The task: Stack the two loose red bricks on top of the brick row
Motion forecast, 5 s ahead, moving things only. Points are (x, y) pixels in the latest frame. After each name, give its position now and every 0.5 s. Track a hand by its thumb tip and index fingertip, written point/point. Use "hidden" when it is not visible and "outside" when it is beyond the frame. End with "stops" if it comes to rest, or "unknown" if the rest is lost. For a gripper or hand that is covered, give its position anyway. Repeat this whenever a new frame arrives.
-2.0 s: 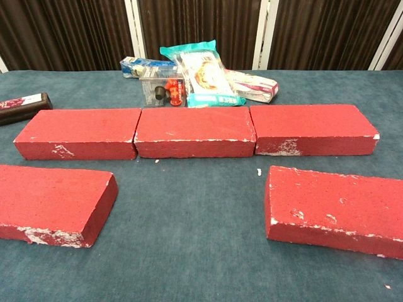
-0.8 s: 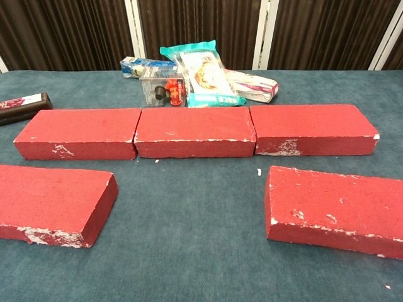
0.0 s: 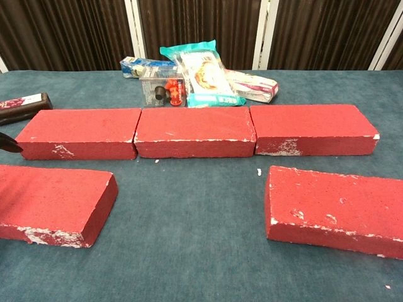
red brick: (30, 203) (30, 203) (30, 203) (30, 203) (30, 203) (30, 203) (31, 199) (31, 197) (24, 186) (11, 159) (43, 115)
left robot hand: (0, 217)/(23, 150) (0, 221)/(44, 152) (0, 225)/(64, 155) (9, 230)/(74, 157) (13, 232)/(74, 163) (11, 234)/(72, 166) (14, 228)/(73, 164) (15, 225)/(72, 163) (10, 214)/(61, 151) (2, 186)/(37, 120) (28, 135)/(74, 80)

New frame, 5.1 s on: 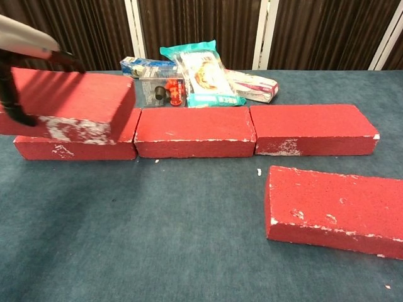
red brick: (52, 105) (123, 98) (117, 94) (119, 100) (119, 108) (116, 112) (117, 114) stops
left robot hand: (35, 123)/(84, 72) (125, 112)/(154, 70) (119, 108)/(146, 68) (122, 115)/(146, 73) (122, 123)/(144, 82) (119, 126)/(142, 86) (116, 125)/(138, 89) (117, 125)/(139, 89) (123, 125)/(146, 89) (124, 124)/(148, 87) (95, 111)/(126, 63)

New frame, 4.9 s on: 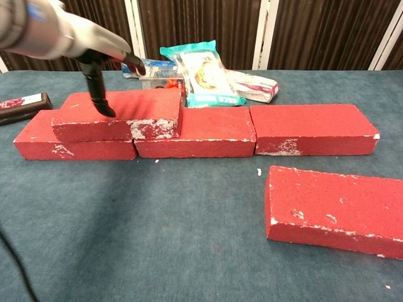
red brick: (349, 211) (349, 211) (349, 211) (349, 211) (349, 211) (349, 211) (350, 211) (350, 209) (349, 208) (345, 197) (333, 164)
left robot hand: (114, 116)/(144, 74) (20, 89)/(54, 20) outside outside outside outside outside outside outside outside outside
right robot hand: outside outside outside outside (402, 214)/(343, 137) (390, 236)/(329, 156) (384, 246)/(325, 165) (383, 248)/(324, 168) (380, 245)/(323, 166) (372, 233)/(320, 155) (356, 196)/(310, 125)

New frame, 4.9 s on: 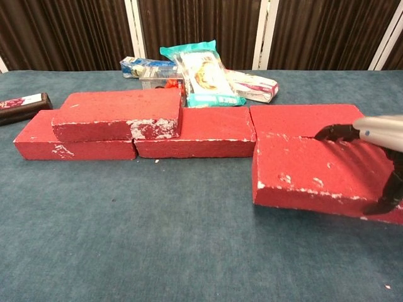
red brick: (339, 177) (306, 118) (264, 100) (256, 108) (253, 105) (249, 107) (245, 110) (242, 111) (240, 110) stops
right robot hand: (363, 212)/(315, 138) (322, 143)/(287, 83) (278, 120)/(248, 71) (270, 126)/(242, 81) (267, 123)/(237, 80) (265, 125)/(233, 83) (261, 128)/(229, 86) (258, 129)/(226, 87) (256, 128)/(225, 85) stops

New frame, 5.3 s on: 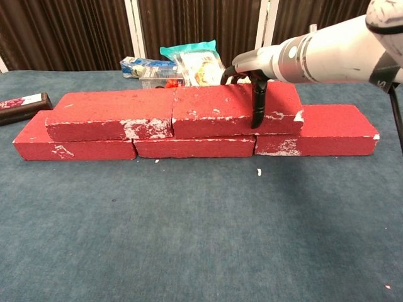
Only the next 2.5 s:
right robot hand: (253, 128)/(222, 85) (253, 127)/(222, 85) (248, 121)/(218, 75) (259, 108)/(239, 52) (323, 84)/(337, 0) outside

